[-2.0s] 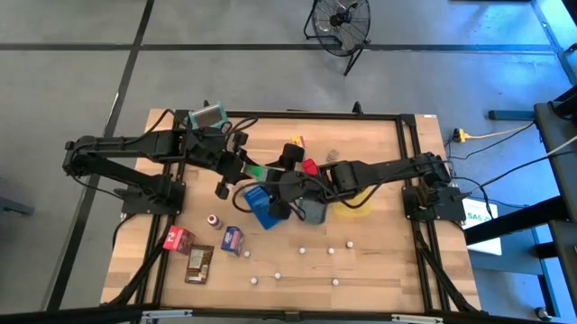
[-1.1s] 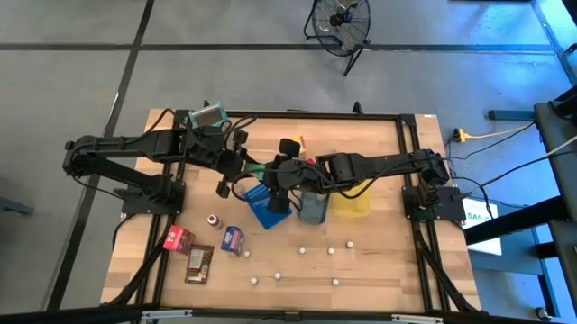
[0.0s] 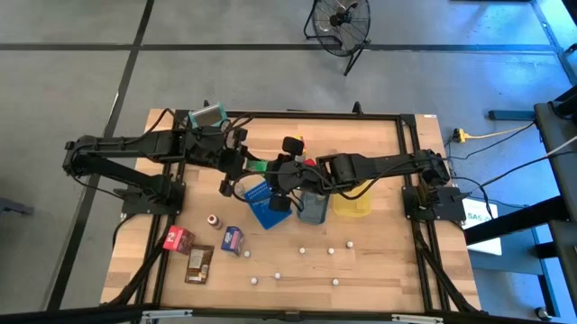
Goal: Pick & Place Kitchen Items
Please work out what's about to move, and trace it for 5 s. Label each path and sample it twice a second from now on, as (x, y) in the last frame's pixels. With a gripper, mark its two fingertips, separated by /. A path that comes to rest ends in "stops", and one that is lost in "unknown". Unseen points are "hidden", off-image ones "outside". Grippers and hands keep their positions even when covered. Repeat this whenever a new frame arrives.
green carton: (257, 167) (259, 167) (280, 165) (305, 169) (334, 169) (375, 165) (387, 166) (364, 166) (358, 161) (359, 164) (360, 167)
robot's right gripper: (264, 174)/(266, 164) (266, 174)/(268, 165) (281, 172)/(284, 163) (314, 174)/(316, 165) (329, 174)/(331, 164) (380, 168)/(381, 158) (396, 168)/(398, 160) (358, 172)/(361, 164) (354, 167)/(359, 160) (358, 172)/(362, 165) (367, 169)/(371, 161)

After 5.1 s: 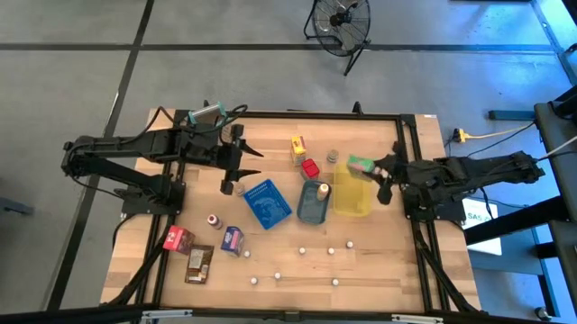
green carton: (361, 167) (352, 168) stops
robot's left gripper: (264, 158)/(262, 172) (267, 159)/(265, 173) (267, 159)/(265, 173) (267, 159)/(265, 173) (267, 159)/(265, 173) (267, 159)/(265, 173) (267, 159)/(265, 173) (266, 159)/(265, 173) (266, 159)/(265, 173) (266, 163)/(265, 177) (255, 179)/(254, 192)
robot's right gripper: (361, 173)/(364, 165) (352, 173)/(355, 166) (351, 173)/(353, 166) (351, 173)/(354, 166) (351, 173)/(355, 164) (350, 172)/(356, 160) (349, 164)/(355, 152) (363, 194)/(357, 179) (364, 212)/(356, 199) (353, 211)/(348, 197) (351, 210)/(346, 196)

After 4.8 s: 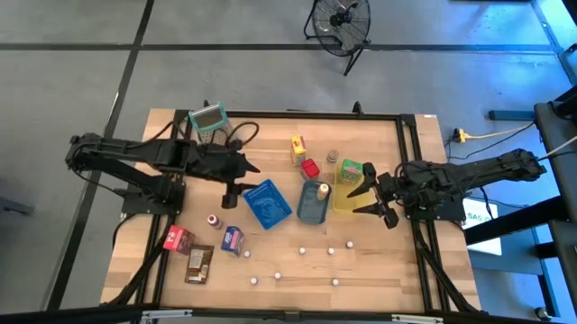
robot's left gripper: (260, 173)/(259, 186) (254, 182)/(253, 196) (242, 165)/(244, 177) (237, 166)/(238, 177) (240, 176)/(238, 187) (242, 181)/(241, 191) (238, 183)/(237, 194) (239, 184)/(238, 194) (239, 182)/(238, 192) stops

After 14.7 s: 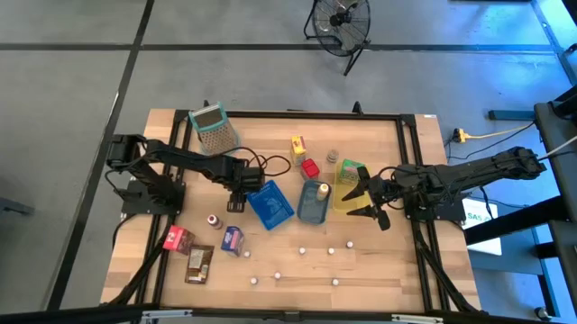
small clear shaker jar: hidden hidden hidden (265, 177) (269, 188) hidden hidden hidden hidden hidden hidden
blue plastic basket: (270, 205) (270, 205) (270, 205) (270, 205) (270, 205) (268, 201) (265, 196) stops
robot's left gripper: (245, 185)/(244, 195) (238, 179)/(237, 189) (241, 167)/(241, 178) (264, 169)/(263, 180) (271, 184)/(269, 194) (267, 184)/(265, 194) (266, 179)/(263, 188) stops

